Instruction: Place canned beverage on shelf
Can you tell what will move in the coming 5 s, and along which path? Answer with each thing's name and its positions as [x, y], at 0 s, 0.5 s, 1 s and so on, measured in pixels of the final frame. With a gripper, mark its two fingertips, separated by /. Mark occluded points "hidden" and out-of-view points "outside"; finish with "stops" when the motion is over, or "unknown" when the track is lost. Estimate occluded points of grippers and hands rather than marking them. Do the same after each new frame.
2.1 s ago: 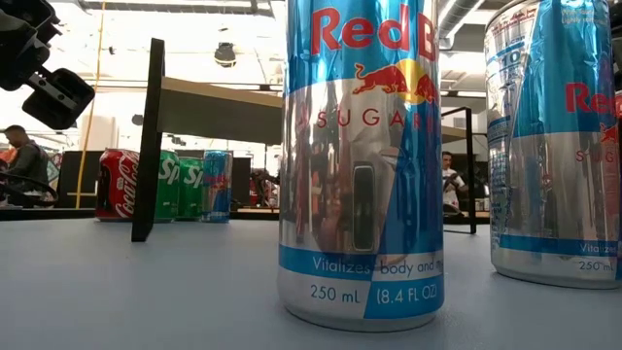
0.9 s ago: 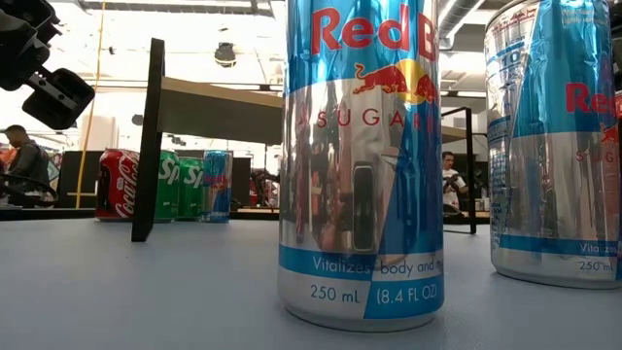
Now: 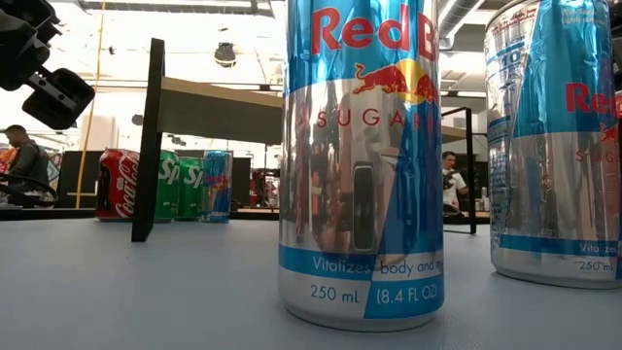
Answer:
robot's left gripper: [25, 29]/[25, 29] [25, 29]/[25, 29] [25, 29]/[25, 29] [102, 57]/[102, 57] [124, 70]/[124, 70] [132, 67]/[132, 67] [135, 68]/[135, 68] [139, 79]/[139, 79] [141, 88]/[141, 88] [135, 22]/[131, 14] outside
robot's right gripper: [482, 120]/[482, 120] [482, 120]/[482, 120] [482, 120]/[482, 120] [478, 110]/[478, 110] [475, 97]/[475, 97] [472, 83]/[472, 83] [469, 75]/[469, 75] [469, 76]/[469, 76] [469, 81]/[469, 81] [478, 29]/[471, 44] outside/[480, 16]

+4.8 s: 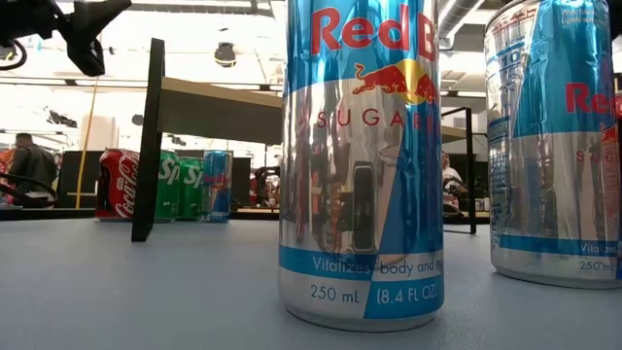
red Coca-Cola can: [620, 160] [620, 160] [620, 160] [620, 160] [620, 160] [620, 160] [620, 160] [619, 156] [586, 117] [466, 35] hidden
robot's left gripper: outside outside outside outside outside [145, 2]/outside stops
robot's right gripper: outside/[477, 28] [494, 18]/[480, 44] outside/[527, 36] outside/[583, 58] outside/[590, 77] outside/[585, 104] outside/[589, 124] outside/[595, 119] [553, 41]/[527, 61] [435, 10]/[430, 19] [389, 58]/[388, 61]

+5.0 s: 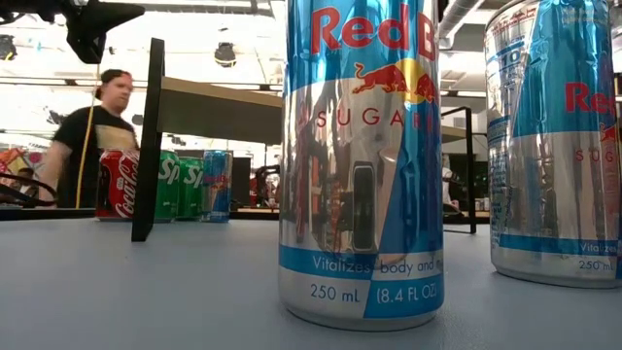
robot's left gripper: [145, 6]/outside [146, 8]/outside [146, 8]/outside [146, 9]/outside [146, 9]/outside [146, 9]/outside [144, 5]/outside [147, 12]/outside [148, 16]/outside [148, 16]/outside [149, 25]/outside
robot's right gripper: [389, 58]/[388, 61] [371, 52]/[367, 56] [371, 74]/[367, 79] [369, 79]/[367, 85] [366, 84]/[364, 90] [367, 83]/[366, 90] [367, 83]/[364, 89] [367, 81]/[363, 88] [364, 75]/[360, 82] [364, 76]/[361, 84] [373, 55]/[368, 63]

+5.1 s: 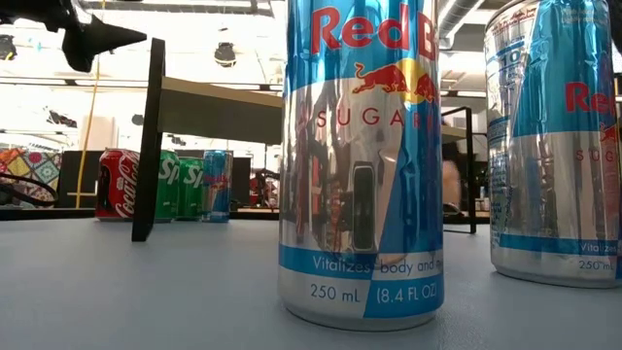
robot's left gripper: [148, 29]/outside outside outside outside [158, 9]/outside [204, 6]/outside [174, 86]/[187, 77] [146, 119]/[153, 115] [145, 113]/[143, 104] [144, 121]/[139, 114] [135, 138]/[128, 138]
robot's right gripper: [376, 46]/[371, 55] [389, 12]/[382, 23] [391, 10]/[385, 23] [391, 10]/[385, 22] [390, 10]/[385, 23] [390, 10]/[385, 23] stops

